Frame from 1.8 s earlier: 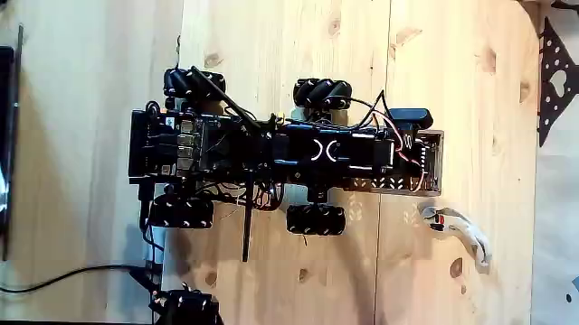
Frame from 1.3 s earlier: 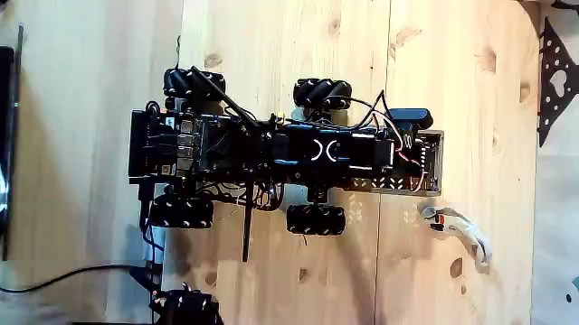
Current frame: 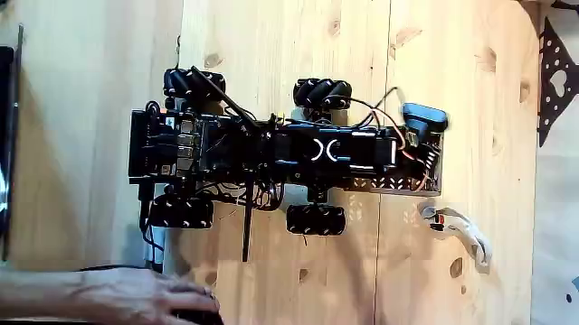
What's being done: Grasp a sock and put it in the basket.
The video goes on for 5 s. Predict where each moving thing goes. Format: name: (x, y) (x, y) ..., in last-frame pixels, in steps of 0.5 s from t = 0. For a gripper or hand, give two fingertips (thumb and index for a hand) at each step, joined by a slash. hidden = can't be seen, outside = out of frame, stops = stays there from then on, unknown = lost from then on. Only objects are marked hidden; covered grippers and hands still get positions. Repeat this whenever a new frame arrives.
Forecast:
gripper: (442, 168)/(442, 168) (517, 193)/(517, 193) (554, 209)/(554, 208) (544, 238)/(543, 238) (524, 234)/(523, 233) (525, 257)/(524, 257) (507, 261)/(506, 260) (497, 270)/(473, 267) (481, 262)/(455, 273) (462, 235)/(439, 248) (460, 234)/(438, 247)

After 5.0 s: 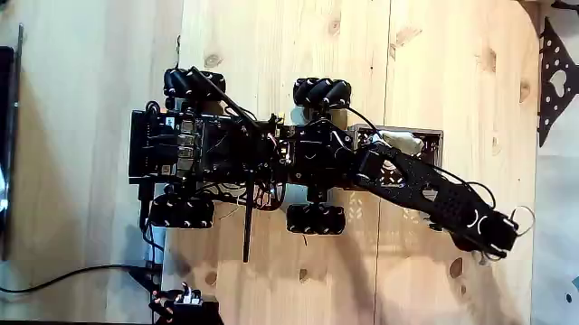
white sock with red and navy stripes: (461, 231) (463, 239) (493, 233) (500, 203) (463, 179) (438, 174) (427, 171) (423, 175) stops
human hand: outside outside outside (140, 323)/(186, 320) (155, 323)/(200, 314) (167, 323)/(209, 310) (171, 323)/(208, 311) (170, 323)/(204, 311) (163, 323)/(191, 312) (166, 323)/(194, 312) outside
gripper: (460, 234)/(438, 247) (455, 255)/(454, 256) (477, 246)/(476, 246) (538, 217)/(537, 216) (483, 195)/(482, 195) (439, 185)/(438, 185) (419, 185)/(418, 184) (422, 187)/(394, 182) (438, 172)/(437, 172) (421, 175)/(421, 175) (420, 179)/(420, 179)

